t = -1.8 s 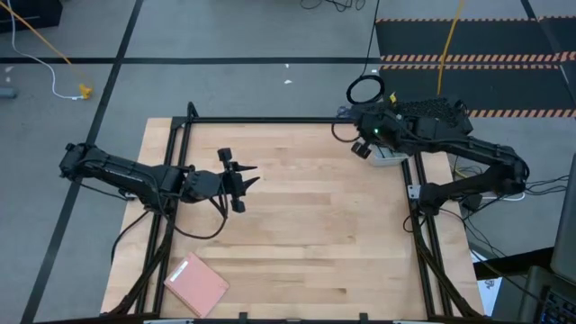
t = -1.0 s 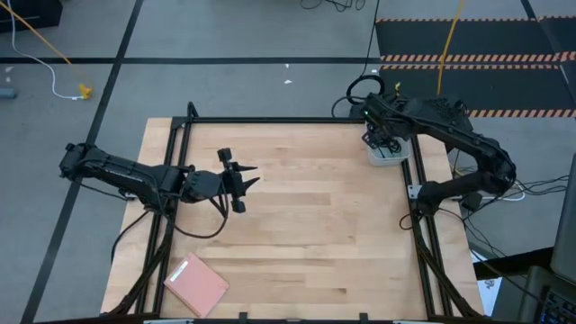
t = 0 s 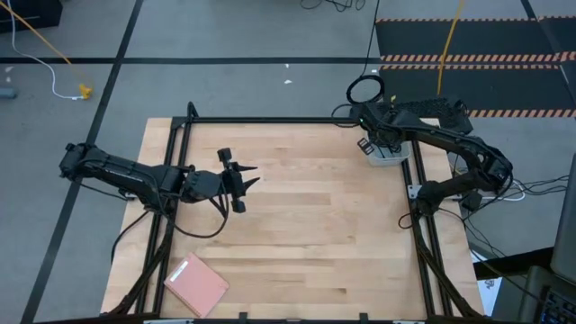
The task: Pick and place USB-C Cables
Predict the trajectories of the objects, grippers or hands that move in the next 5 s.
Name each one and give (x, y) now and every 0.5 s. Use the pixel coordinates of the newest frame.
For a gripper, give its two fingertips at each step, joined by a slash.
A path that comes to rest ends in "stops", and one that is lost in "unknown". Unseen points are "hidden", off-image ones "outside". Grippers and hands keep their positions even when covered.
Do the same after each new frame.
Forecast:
robot's left gripper: (257, 168)/(259, 177) (258, 169)/(260, 178) (258, 169)/(260, 178) (258, 169)/(260, 178) (259, 168)/(261, 177) (259, 168)/(261, 177) (259, 168)/(261, 177) (260, 169)/(262, 178) (260, 171)/(263, 181) (263, 183)/(263, 187) (246, 189)/(247, 190)
robot's right gripper: (378, 131)/(382, 129) (379, 137)/(384, 134) (378, 140)/(387, 134) (369, 139)/(378, 133) (356, 147)/(364, 139) (344, 155)/(347, 149) (342, 167)/(342, 166) (338, 184)/(338, 184) (345, 188)/(345, 188) stops

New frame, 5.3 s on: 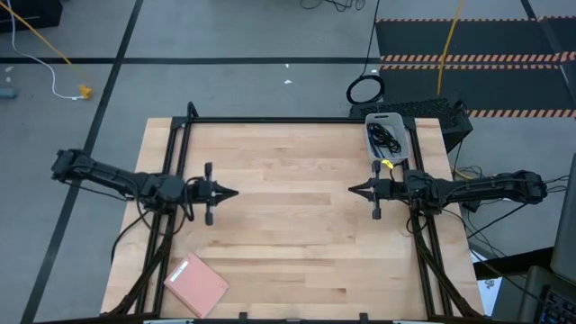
robot's right gripper: (348, 189)/(348, 189) (348, 189)/(348, 189) (350, 187)/(350, 187) (353, 187)/(353, 187) (357, 187)/(357, 187) (361, 188)/(361, 188) (360, 188)/(360, 188) (358, 191)/(358, 191) (360, 197)/(360, 197) stops

